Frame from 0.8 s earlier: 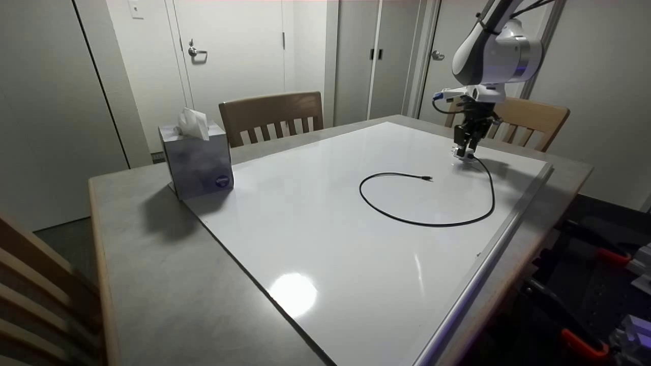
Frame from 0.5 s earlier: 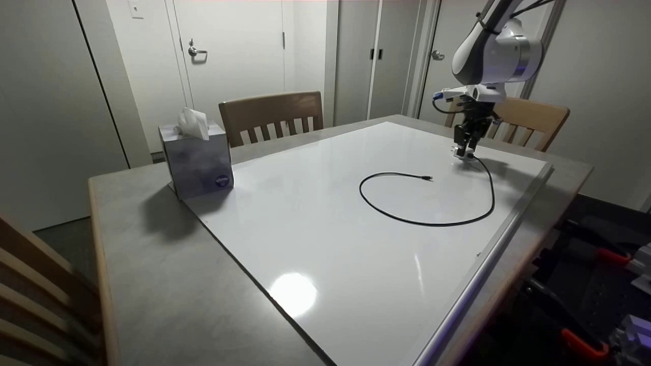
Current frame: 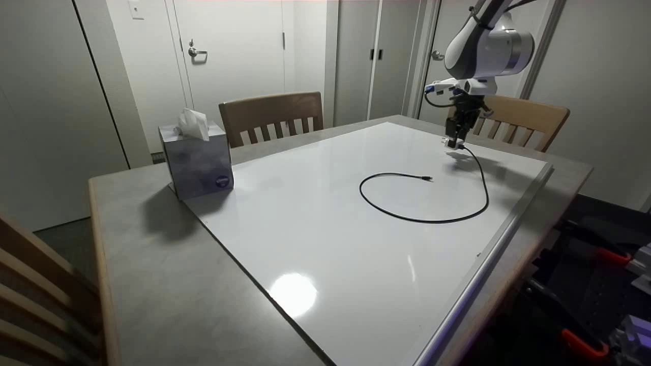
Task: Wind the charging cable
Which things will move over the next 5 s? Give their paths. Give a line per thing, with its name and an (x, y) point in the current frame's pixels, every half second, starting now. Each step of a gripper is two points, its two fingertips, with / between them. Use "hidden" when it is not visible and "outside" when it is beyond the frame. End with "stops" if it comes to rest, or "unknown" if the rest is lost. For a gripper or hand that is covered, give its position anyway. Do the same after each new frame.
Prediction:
black charging cable: (429, 192) (429, 192) (429, 192) (425, 187) (421, 182) (417, 181) (414, 180) (412, 180) (410, 180) (408, 180) (404, 183)
white power adapter: (452, 143) (451, 143) (451, 142) (431, 134) (412, 125) (394, 122) (380, 120) (370, 121) (362, 122) (353, 124) (336, 134)
gripper: (453, 146)/(460, 141) (452, 146)/(459, 141) (452, 146)/(459, 141) (435, 134)/(440, 129) (415, 129)/(417, 123) (405, 129)/(405, 123) (378, 124)/(375, 118) (376, 126)/(372, 120) (359, 129)/(351, 123) (361, 128)/(353, 122) (345, 138)/(334, 132)

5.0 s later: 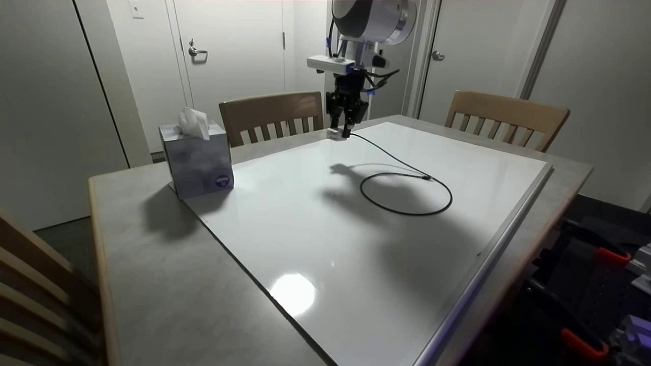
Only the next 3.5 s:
white power adapter: (336, 134) (328, 156) (329, 166) (331, 175) (336, 182) (344, 183) stops
gripper: (345, 138)/(334, 132) (338, 158)/(322, 154) (340, 162)/(323, 160) (339, 171)/(320, 171) (346, 179)/(327, 183) (353, 176)/(332, 183) (361, 170)/(327, 175) (368, 140)/(332, 138)

